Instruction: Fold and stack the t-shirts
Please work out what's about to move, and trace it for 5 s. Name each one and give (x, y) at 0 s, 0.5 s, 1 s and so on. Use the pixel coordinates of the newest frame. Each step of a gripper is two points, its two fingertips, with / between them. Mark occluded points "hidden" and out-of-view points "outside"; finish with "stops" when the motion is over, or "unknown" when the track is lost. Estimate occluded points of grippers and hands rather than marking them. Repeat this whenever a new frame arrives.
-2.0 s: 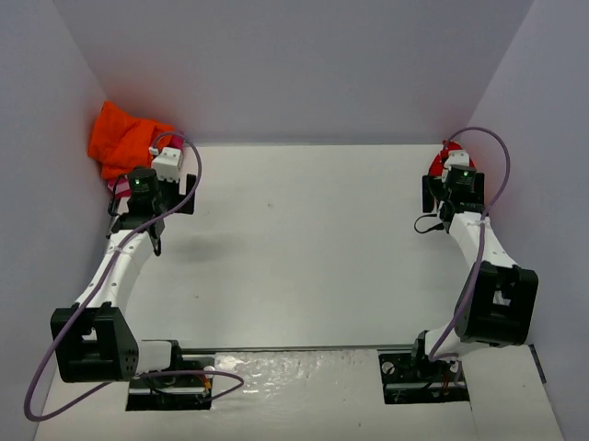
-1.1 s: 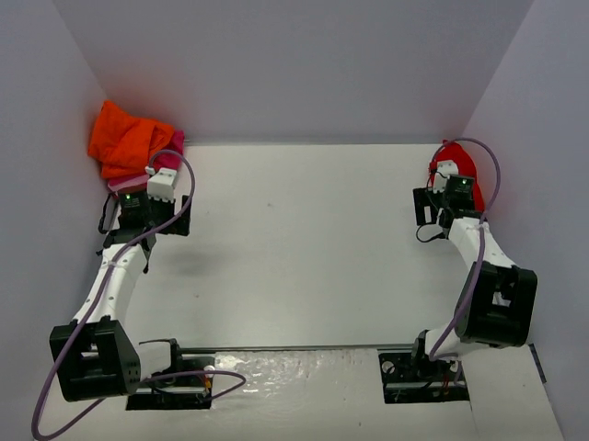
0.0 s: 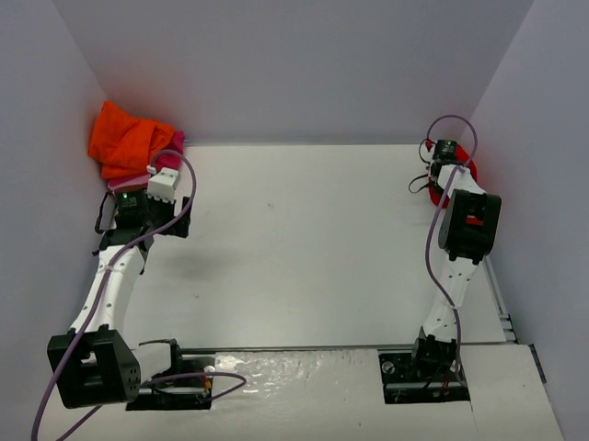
red t-shirt: (453, 176) (356, 213) (270, 247) (245, 273) (234, 286) (255, 272) (273, 251) stops
left gripper: (162, 195)/(187, 198) (166, 193)/(191, 196) (171, 193)/(195, 197) (187, 213)/(210, 222) (211, 240)/(221, 245) (255, 232)/(259, 233) (291, 203)/(295, 205) (217, 171)/(237, 184) (208, 193)/(230, 208) (198, 196)/(221, 211) (207, 202)/(219, 209)
right gripper: (435, 178)/(440, 178) (395, 184)/(408, 192) (360, 191)/(379, 205) (342, 210)/(362, 227) (336, 220)/(355, 239) (332, 224)/(353, 244) (328, 223)/(349, 243) (327, 224)/(349, 244) (328, 226)/(350, 245) (328, 229)/(350, 248) (327, 231)/(349, 251)

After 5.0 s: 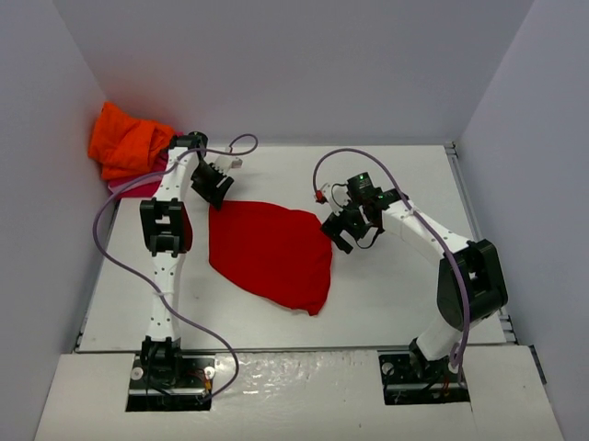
red t-shirt: (273, 251) (273, 251) (255, 210) (187, 239) (210, 239) (285, 237) (299, 255) (297, 254) (296, 254) (294, 248) (290, 220)
left gripper: (208, 202)/(219, 209) (214, 212)/(218, 213) (185, 116)/(188, 118) (181, 145)/(185, 147) (293, 185)/(296, 186) (244, 162)/(248, 163) (179, 195)/(182, 196) (175, 207)/(179, 208) (169, 207)/(173, 208) (166, 196)/(170, 197) (165, 175)/(175, 181)
right gripper: (327, 232)/(349, 252) (327, 229)/(348, 249) (315, 211)/(337, 230) (308, 222)/(331, 240) (354, 201)/(372, 222) (342, 201)/(361, 222) (313, 201)/(332, 221) (323, 193)/(342, 212) (357, 223)/(363, 225) (356, 198)/(359, 199) (347, 171)/(356, 180)

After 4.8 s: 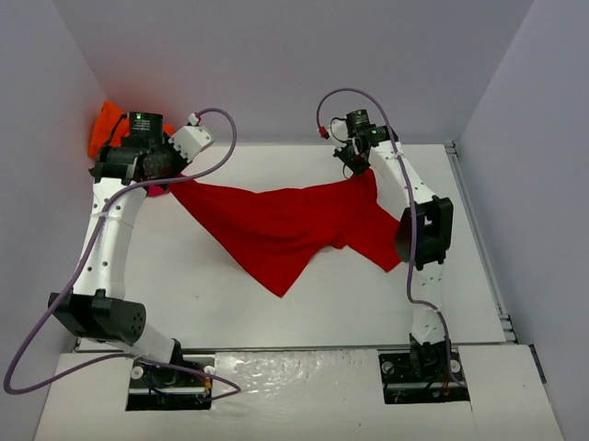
red t-shirt: (293, 221) (285, 219) (286, 219) (287, 219) (287, 219) (290, 218) (292, 217) (294, 216) (278, 216) (261, 217) (259, 217)
left gripper: (168, 180)/(172, 181) (162, 171)/(181, 183) (197, 206)/(220, 211) (232, 241)/(259, 239) (264, 274)/(295, 265) (253, 258)/(275, 252) (241, 242)/(254, 239) (230, 226)/(234, 227) (204, 217)/(207, 218) (177, 208)/(181, 209) (171, 211)/(175, 212)
right gripper: (358, 174)/(362, 175) (333, 169)/(351, 187) (355, 180)/(380, 187) (377, 190)/(410, 187) (398, 200)/(437, 186) (393, 206)/(424, 203) (388, 211)/(411, 220) (383, 216)/(399, 236) (353, 231)/(376, 244) (323, 247)/(354, 251) (300, 260)/(333, 260)

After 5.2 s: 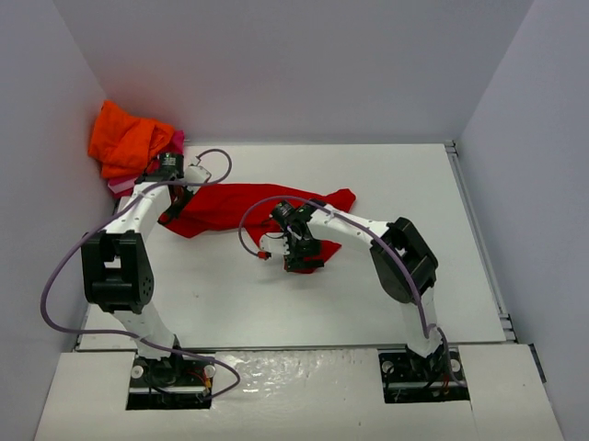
red t-shirt: (260, 218) (260, 218) (259, 218) (259, 218) (259, 218) (256, 215) (249, 209) (248, 221) (248, 221) (247, 221) (229, 178)
left gripper: (170, 216)/(174, 217) (169, 219)/(173, 220) (168, 220)/(171, 220) (168, 220)/(171, 220) (168, 220)/(171, 221) (165, 215)/(168, 216) (157, 203)/(161, 204) (157, 204)/(161, 205) (158, 204)/(162, 205) (157, 204)/(161, 205) (100, 135)/(104, 136)
right gripper: (288, 266)/(321, 264) (288, 272)/(320, 268) (293, 256)/(324, 255) (287, 257)/(318, 256) (291, 257)/(313, 257) (305, 238)/(312, 238) (321, 196)/(325, 197) (308, 261)/(312, 261) (309, 262)/(313, 262) (308, 251)/(312, 252) (356, 134)/(359, 137)

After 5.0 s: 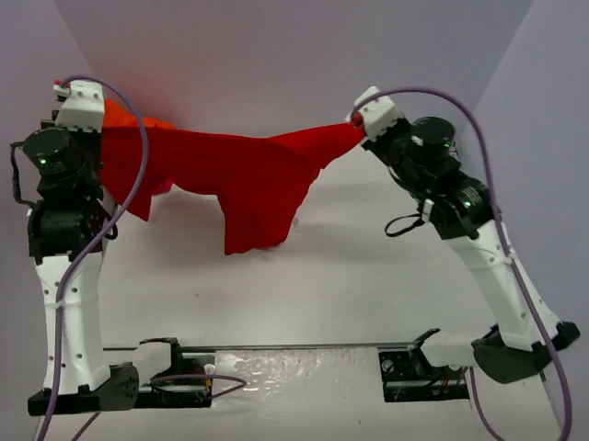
red t-shirt: (227, 175) (231, 204) (237, 230) (248, 226) (260, 207) (301, 192) (318, 209) (304, 210) (285, 219) stops
left gripper: (96, 130)/(99, 131) (81, 131)/(84, 133) (85, 134)/(88, 137) (162, 144)/(165, 145) (189, 146)/(192, 147) (175, 145)/(178, 147) (194, 148)/(198, 150) (198, 148)/(201, 149) (203, 165)/(209, 166) (206, 172)/(215, 173) (207, 171)/(212, 172)
right gripper: (360, 126)/(363, 129) (409, 123)/(411, 127) (431, 122)/(433, 126) (346, 129)/(350, 131) (363, 138)/(367, 140) (443, 129)/(446, 132) (461, 118)/(464, 120) (403, 110)/(407, 111) (342, 148)/(346, 149) (329, 162)/(334, 163) (330, 161)/(334, 162)

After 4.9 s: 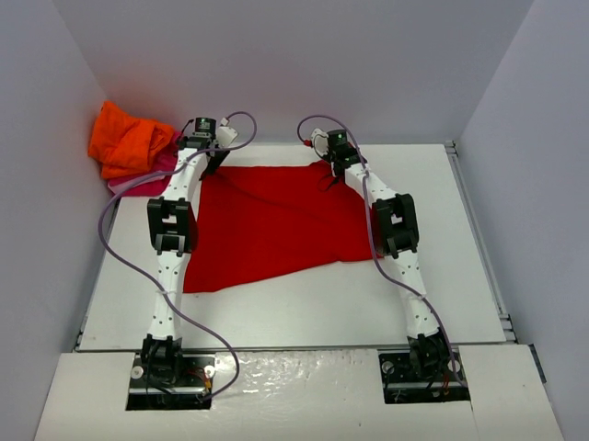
red t-shirt: (283, 221) (283, 221) (279, 176) (290, 173) (318, 236) (313, 241) (328, 222) (327, 218) (301, 228) (287, 226) (284, 219)
left gripper: (207, 172)/(213, 173) (206, 168)/(211, 169) (173, 127)/(177, 128) (148, 122)/(151, 125) (145, 171)/(147, 175) (156, 162)/(158, 165) (157, 161)/(159, 165) (162, 148)/(164, 152) (191, 147)/(194, 149) (200, 151)/(204, 152) (195, 151)/(199, 152)
right gripper: (329, 162)/(333, 163) (331, 158)/(335, 159) (395, 108)/(398, 111) (467, 87)/(470, 90) (524, 115)/(528, 117) (504, 114)/(508, 116) (529, 112)/(533, 114) (512, 89)/(516, 91) (411, 123)/(414, 124) (360, 139)/(363, 140) (355, 134)/(359, 136)

